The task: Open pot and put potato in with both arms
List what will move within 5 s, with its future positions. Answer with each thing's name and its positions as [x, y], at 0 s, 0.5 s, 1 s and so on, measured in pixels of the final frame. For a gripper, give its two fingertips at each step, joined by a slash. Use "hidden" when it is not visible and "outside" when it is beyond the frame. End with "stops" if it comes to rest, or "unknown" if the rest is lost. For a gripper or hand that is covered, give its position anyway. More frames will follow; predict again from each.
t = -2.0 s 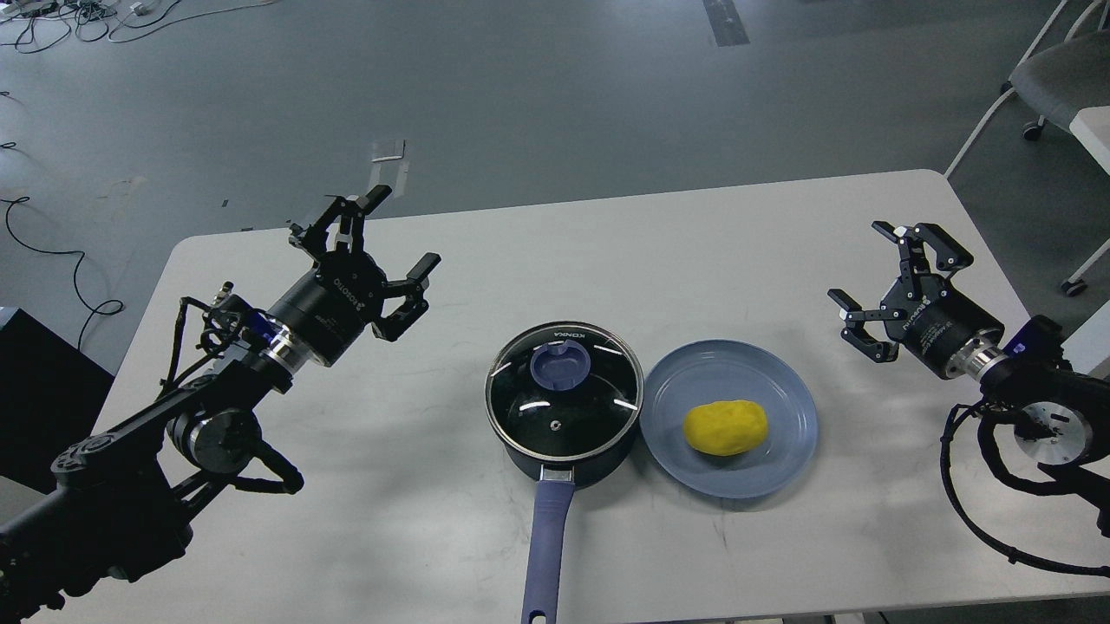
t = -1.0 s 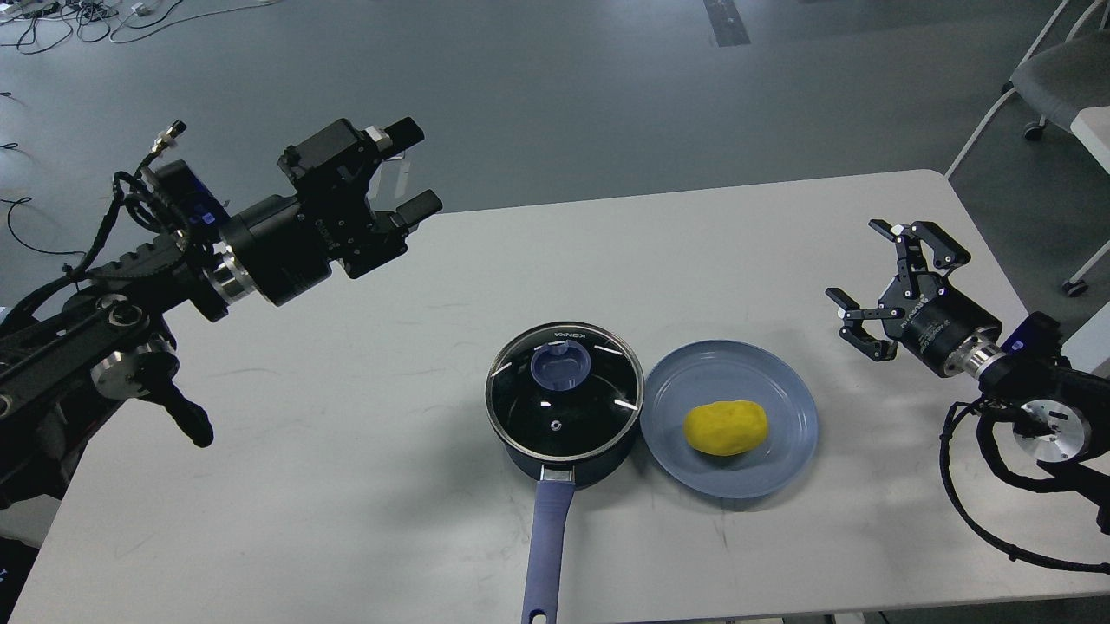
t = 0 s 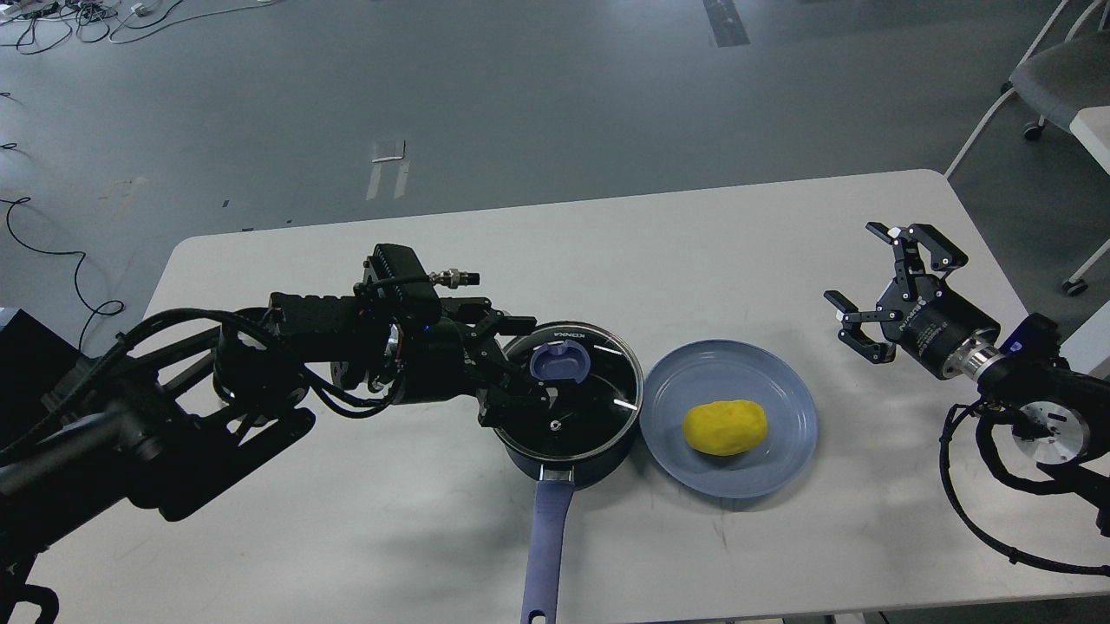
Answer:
glass lid with blue knob: [564, 390] [564, 390] [564, 390] [564, 389] [549, 379] [466, 355] [357, 391] [321, 432] stops
robot's left gripper: [577, 395]/[542, 338] [581, 403]/[546, 349] [588, 400]/[553, 346] [593, 407]/[563, 358] [584, 381]/[567, 354] [463, 347]/[443, 320] [367, 398]/[343, 377] [340, 428]/[310, 409] [349, 445]/[301, 414] [337, 328]/[295, 330] [278, 99]/[305, 167]
robot's right gripper: [867, 227]/[826, 289] [867, 228]/[826, 290] [868, 229]/[827, 291] [869, 229]/[828, 292] [867, 226]/[825, 288] [868, 227]/[827, 290] [867, 227]/[826, 290] [867, 230]/[826, 292] [867, 228]/[826, 291] [859, 205]/[831, 272] [688, 212]/[726, 245]

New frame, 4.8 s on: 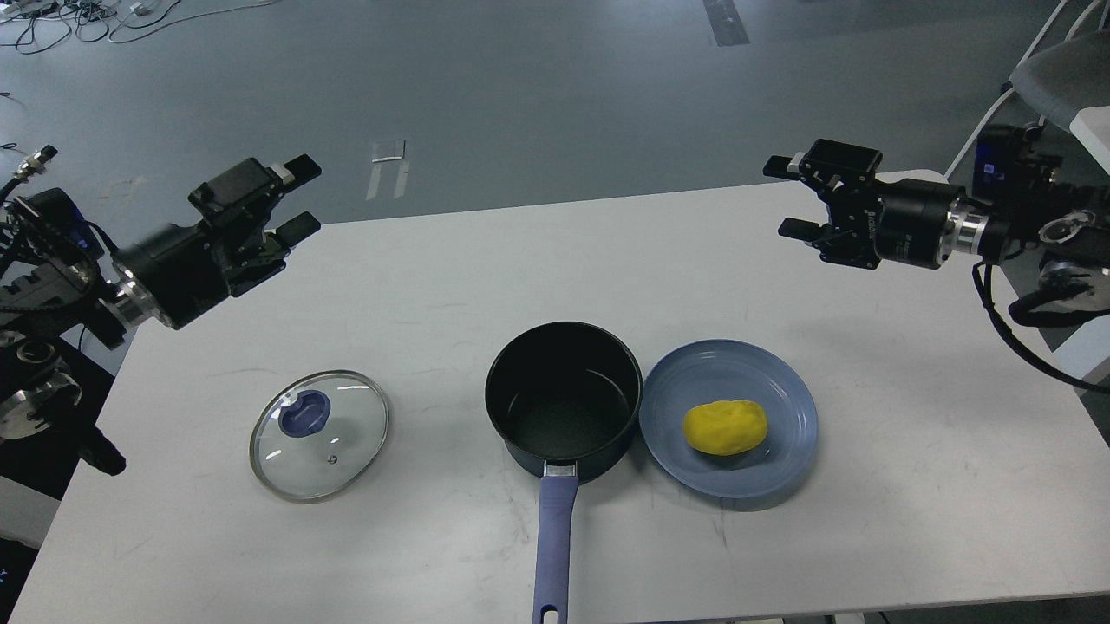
yellow potato: [725, 426] [725, 426] [725, 426] [725, 426] [720, 418] [697, 377] [630, 349] [591, 347] [580, 352] [580, 364] [580, 367]
robot's left gripper: [312, 159]/[318, 214] [237, 20]/[295, 102] [240, 5]/[302, 88] [241, 5]/[304, 88] [241, 12]/[303, 95] [240, 13]/[302, 95] [244, 13]/[306, 95] stops
robot's right gripper: [761, 170]/[775, 228] [689, 361]/[736, 335] [723, 450]/[745, 388] [710, 453]/[722, 386] [714, 470]/[723, 409] [710, 423]/[712, 409] [607, 346]/[613, 332] [562, 364]/[569, 348] [556, 366]/[566, 351] [561, 378]/[572, 364] [553, 386]/[576, 357]

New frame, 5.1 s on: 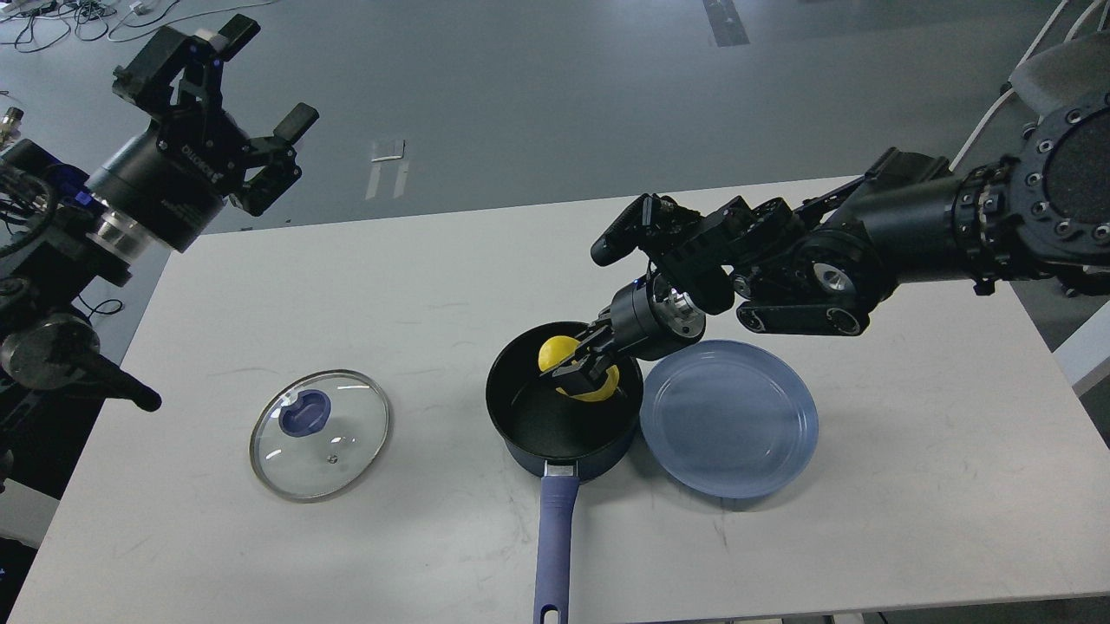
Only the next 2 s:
yellow potato: [579, 367] [556, 411] stops
robot's left gripper: [248, 19]/[309, 101] [246, 19]/[308, 101] [254, 27]/[315, 107] [295, 86]/[350, 159] [292, 121]/[353, 187]
robot's right gripper: [549, 390]/[580, 352] [542, 383]/[579, 341] [492, 244]/[546, 238] [726, 84]/[719, 162] [867, 166]/[835, 239]

